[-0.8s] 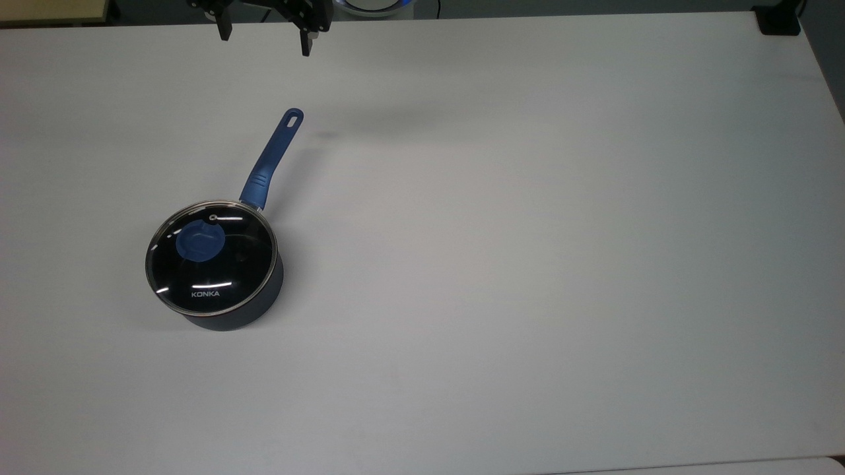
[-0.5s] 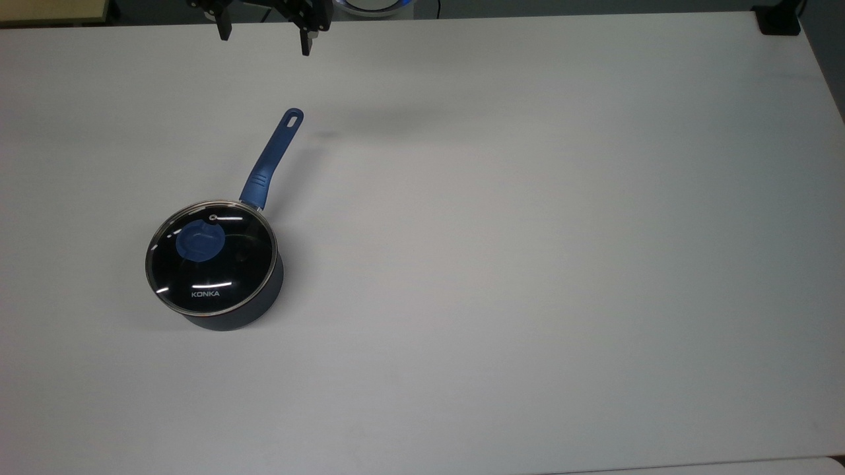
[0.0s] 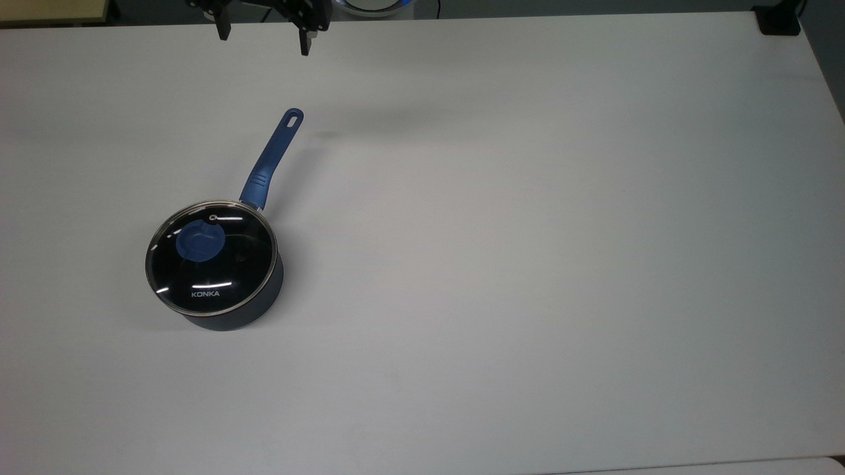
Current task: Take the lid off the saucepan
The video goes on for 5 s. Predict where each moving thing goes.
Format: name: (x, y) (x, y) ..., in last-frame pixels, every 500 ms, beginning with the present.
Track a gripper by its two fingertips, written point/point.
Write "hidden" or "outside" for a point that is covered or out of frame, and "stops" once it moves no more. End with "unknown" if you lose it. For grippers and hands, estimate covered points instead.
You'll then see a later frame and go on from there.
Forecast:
glass lid with blue knob: (210, 257) (210, 257) (210, 257) (210, 257) (210, 257) (210, 257) (210, 257) (211, 257) (211, 253) (224, 237) (299, 165)
gripper: (228, 38)/(301, 51) (195, 46)/(265, 63) (118, 149)/(183, 173) (142, 221)/(200, 245) (165, 234)/(223, 257) (173, 237)/(232, 259) (182, 241)/(233, 260) (185, 243)/(229, 261) (184, 234)/(225, 250) (182, 227)/(224, 243) (220, 161)/(268, 171)

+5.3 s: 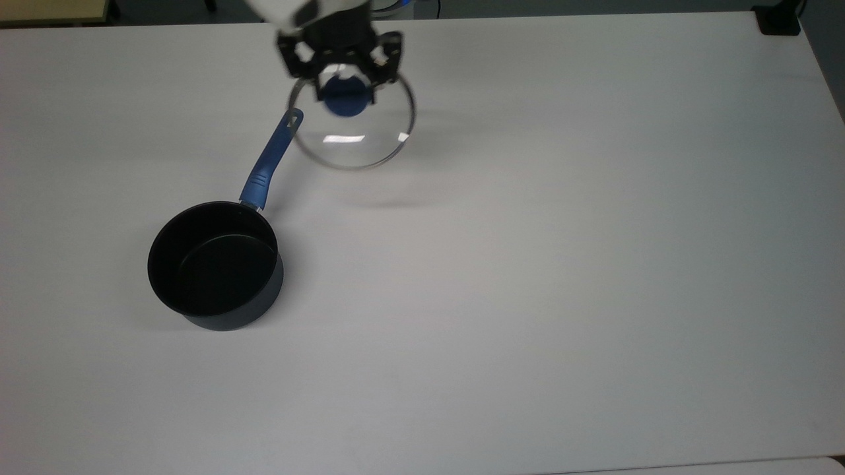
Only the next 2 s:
glass lid with blue knob: (351, 115) (374, 97) (384, 137) stops
gripper: (317, 101)/(364, 104) (354, 90)/(395, 90) (367, 128)/(405, 126) (353, 119)/(410, 118) (283, 56)/(351, 65)

